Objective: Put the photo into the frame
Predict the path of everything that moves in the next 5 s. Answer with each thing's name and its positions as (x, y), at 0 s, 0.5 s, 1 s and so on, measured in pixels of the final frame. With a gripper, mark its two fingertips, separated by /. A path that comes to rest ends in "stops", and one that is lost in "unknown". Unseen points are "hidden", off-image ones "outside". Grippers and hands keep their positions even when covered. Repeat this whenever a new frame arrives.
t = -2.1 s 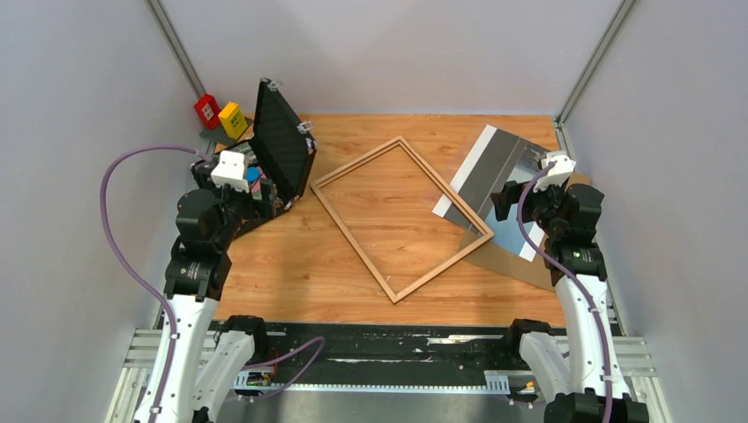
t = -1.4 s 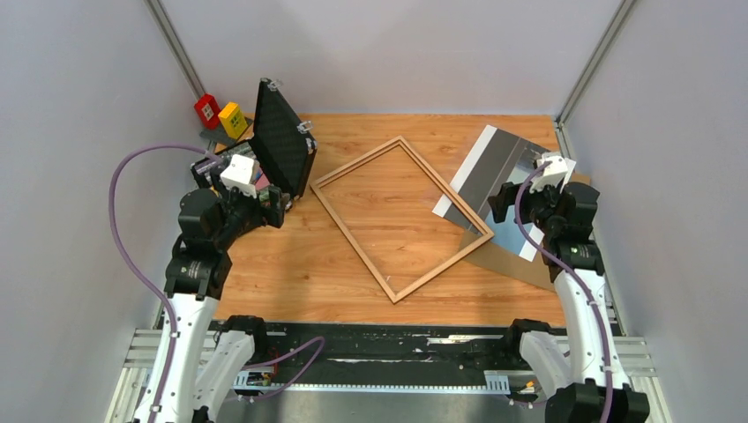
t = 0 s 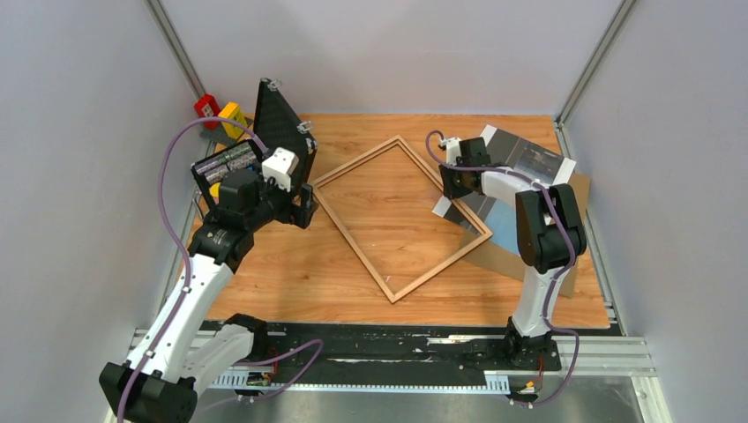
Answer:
wooden picture frame: (400, 215) (384, 203) (365, 213) (355, 216) stops
robot's left gripper: (287, 190)/(318, 203) (284, 189)/(315, 203) (283, 188)/(314, 202) (283, 188)/(314, 202) (295, 183)/(325, 197) (361, 160)/(386, 179) (413, 163)/(434, 180) (422, 176)/(444, 189) (429, 187)/(449, 198) (437, 216)/(455, 229) (427, 219)/(449, 233)
robot's right gripper: (447, 194)/(451, 192) (443, 197)/(445, 197) (415, 216)/(420, 216) (410, 215)/(411, 215) (420, 195)/(438, 197) (478, 183)/(504, 188) (515, 203)/(540, 214) (526, 210)/(549, 224) (523, 215)/(546, 229) (522, 218)/(545, 231) (537, 203)/(561, 215)

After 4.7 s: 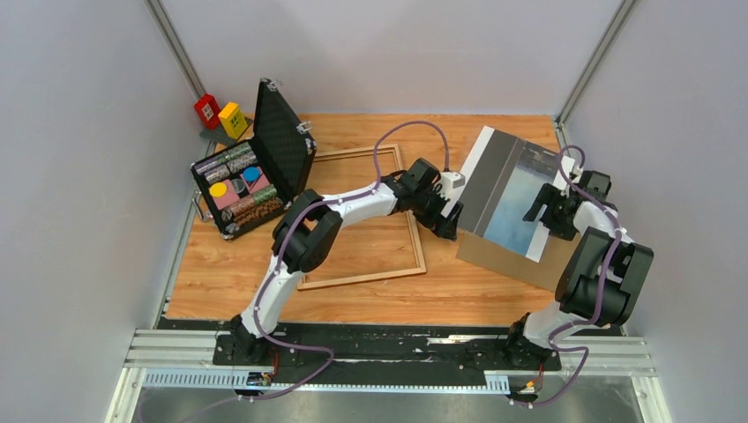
robot's left gripper: (437, 225)/(455, 240) (424, 200)/(447, 212) (432, 183)/(454, 193) (440, 183)/(462, 191) (446, 186)/(466, 192) (450, 189)/(469, 192) (448, 194)/(465, 190) (450, 203)/(465, 192) (446, 209)/(461, 197) (440, 205)/(457, 196) (431, 190)/(454, 185)
robot's right gripper: (525, 218)/(548, 231) (540, 195)/(565, 207) (534, 202)/(556, 215) (534, 200)/(555, 212) (535, 195)/(556, 207) (534, 194)/(553, 206) (534, 194)/(552, 205) (534, 194)/(552, 205) (533, 194)/(550, 204) (519, 198)/(534, 209) (529, 189)/(547, 200)

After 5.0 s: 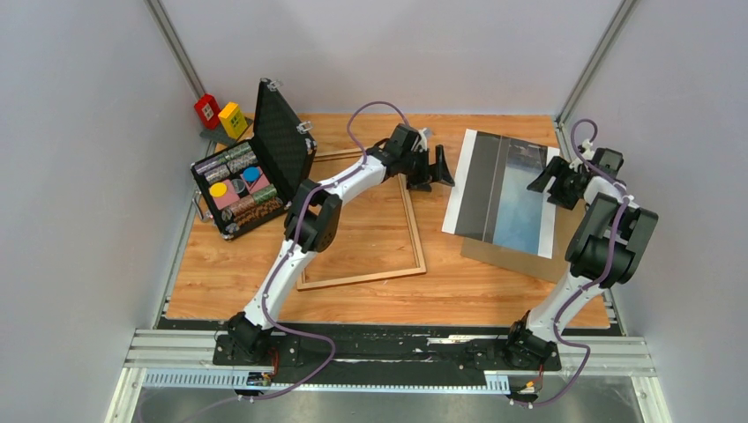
robot's left gripper: (432, 190)/(454, 185) (439, 193)/(462, 188) (440, 194)/(463, 188) (449, 202)/(469, 195) (446, 202)/(466, 196) stops
robot's right gripper: (530, 188)/(547, 199) (534, 186)/(552, 197) (533, 187)/(551, 198) (524, 189)/(539, 200) (530, 186)/(548, 196) (539, 177)/(559, 185) (537, 184)/(556, 192) (534, 188)/(553, 195) (532, 193)/(552, 197) (530, 194)/(548, 200) (528, 191)/(545, 199)

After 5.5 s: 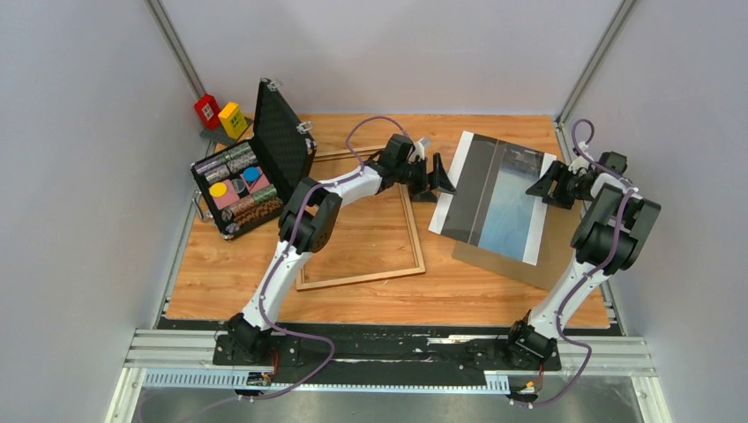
robot's left gripper: (438, 202)/(456, 194) (438, 201)/(455, 192) (439, 203)/(455, 193) (440, 204)/(455, 194) (439, 204)/(454, 195) (436, 204)/(452, 195) (432, 201)/(448, 192) (433, 197)/(449, 188) (427, 188)/(442, 178) stops
robot's right gripper: (526, 192)/(539, 200) (526, 193)/(539, 200) (523, 194)/(535, 201) (521, 194)/(533, 201) (517, 196)/(526, 205) stops

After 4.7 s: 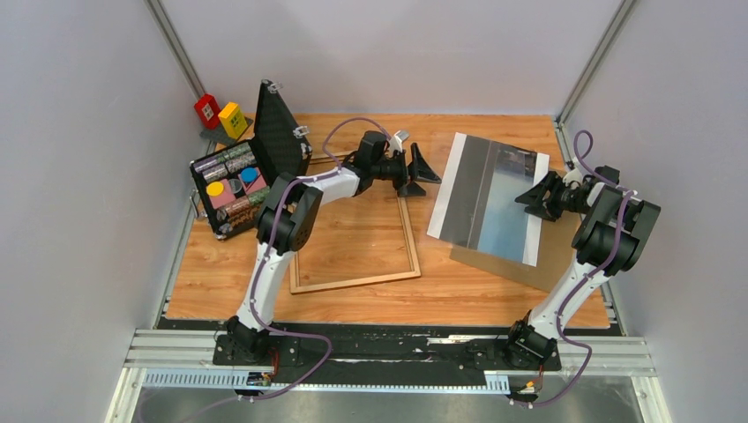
clear plastic sheet: (491, 197) (491, 197) (491, 197) (491, 197) (491, 197) (491, 197) (490, 197) (489, 195) (481, 191) (477, 184) (478, 182)
robot's left gripper: (427, 193)/(442, 181) (430, 188)/(442, 176) (434, 188)/(445, 174) (436, 186)/(446, 170) (442, 190)/(452, 175) (440, 193)/(452, 185) (441, 200)/(442, 200) (434, 193)/(434, 193) (428, 186)/(428, 186) (426, 184)/(426, 184) (424, 182)/(424, 182)
robot's right gripper: (516, 200)/(524, 210) (516, 200)/(524, 210) (516, 201)/(524, 210) (516, 201)/(524, 210) (515, 201)/(523, 210) (514, 201)/(523, 210) (513, 200)/(523, 210) (518, 187)/(534, 199) (505, 184)/(515, 195) (496, 183)/(501, 188) (496, 184)/(497, 186)

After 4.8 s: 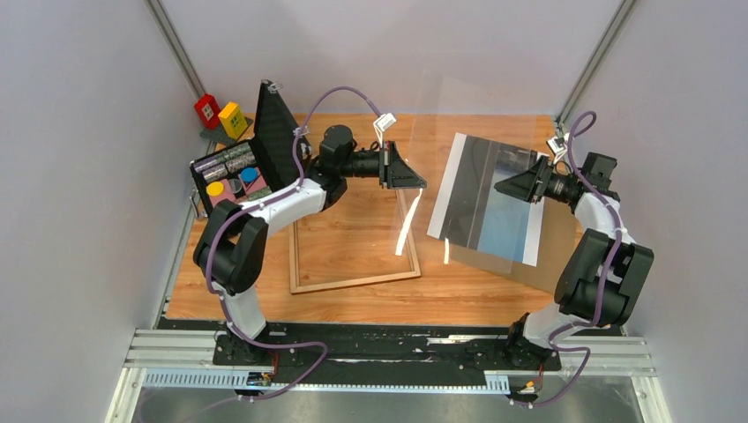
wooden picture frame: (349, 219) (349, 219) (349, 219) (349, 219) (349, 219) (349, 219) (350, 219) (350, 219) (354, 221) (364, 226) (372, 229)
clear plastic sheet: (478, 182) (476, 182) (475, 181) (476, 187) (478, 190) (475, 189) (469, 182) (466, 179) stops
robot's left gripper: (426, 184)/(426, 184) (419, 182)/(419, 182) (416, 187)/(416, 187) (408, 184)/(417, 185) (385, 187)/(404, 188) (329, 184)/(354, 198) (280, 225)/(308, 241) (279, 237)/(302, 252) (291, 243)/(303, 252) (302, 238)/(310, 243) (311, 236)/(317, 239)
robot's right gripper: (495, 184)/(497, 187) (496, 185)/(497, 185) (496, 185)/(496, 186) (496, 185)/(497, 185) (496, 185)/(496, 185) (490, 182)/(490, 182) (483, 171)/(483, 171) (480, 170)/(480, 170) (480, 169)/(481, 169) (476, 170)/(476, 170) (470, 167)/(470, 167)

